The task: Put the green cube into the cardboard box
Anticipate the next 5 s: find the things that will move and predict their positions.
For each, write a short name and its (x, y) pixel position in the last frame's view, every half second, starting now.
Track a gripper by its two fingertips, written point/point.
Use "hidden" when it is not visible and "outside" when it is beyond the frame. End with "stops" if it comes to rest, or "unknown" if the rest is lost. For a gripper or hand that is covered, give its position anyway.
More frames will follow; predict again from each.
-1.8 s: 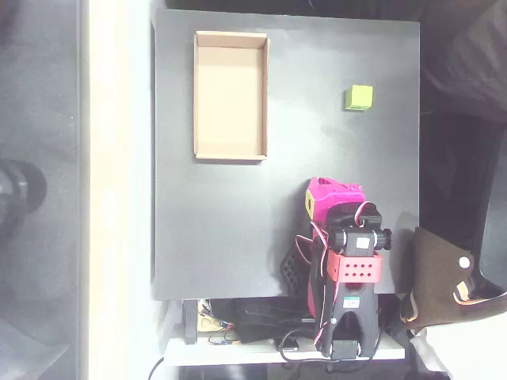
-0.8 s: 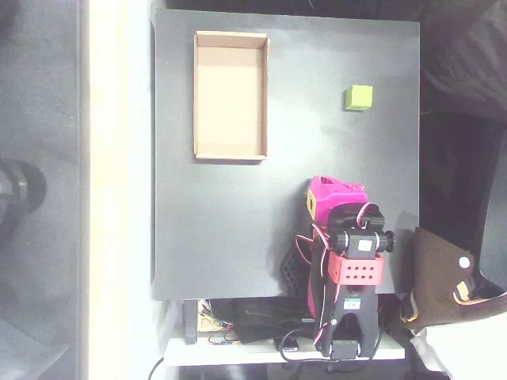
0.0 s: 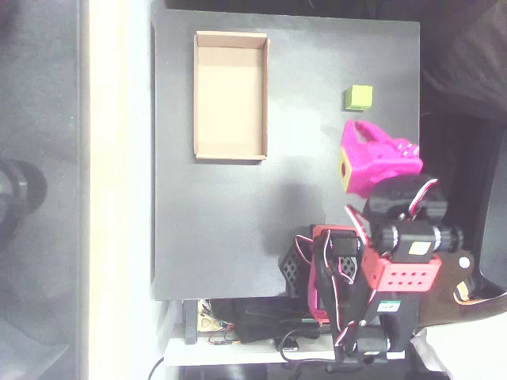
green cube: (359, 97) (359, 97) (359, 97) (359, 97) (359, 97) (359, 97) (359, 97) (356, 97) (356, 97) (357, 91) (357, 85)
gripper: (351, 123)/(351, 123) (374, 59)/(374, 59) (399, 48)/(401, 49) (378, 61)/(411, 70) (361, 77)/(390, 85) (354, 76)/(382, 83) (347, 88)/(374, 94) (338, 96)/(365, 101) (339, 98)/(365, 103) (341, 97)/(355, 100) (348, 83)/(362, 86)

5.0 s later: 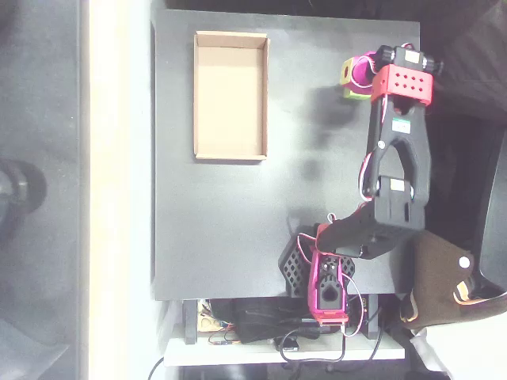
green cube: (357, 85) (323, 57) (288, 29) (253, 1) hidden hidden hidden hidden hidden hidden (237, 91)
gripper: (348, 83)/(362, 86) (371, 22)/(389, 25) outside outside (216, 20)/(234, 12) (210, 52)/(225, 45) (219, 82)/(233, 75) (224, 92)/(238, 85) (225, 93)/(239, 85) (223, 90)/(248, 77) (223, 51)/(253, 36)

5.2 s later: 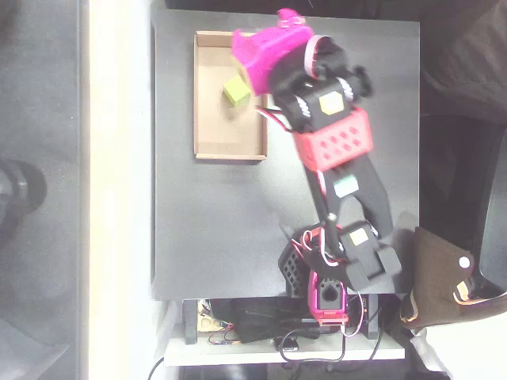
gripper: (239, 31)/(274, 17) outside (428, 3)/(457, 9) (396, 70)/(398, 70) (347, 149)/(349, 150) (322, 177)/(323, 177) (317, 185)/(318, 185) (317, 183)/(318, 183) (318, 177)/(320, 178) stops

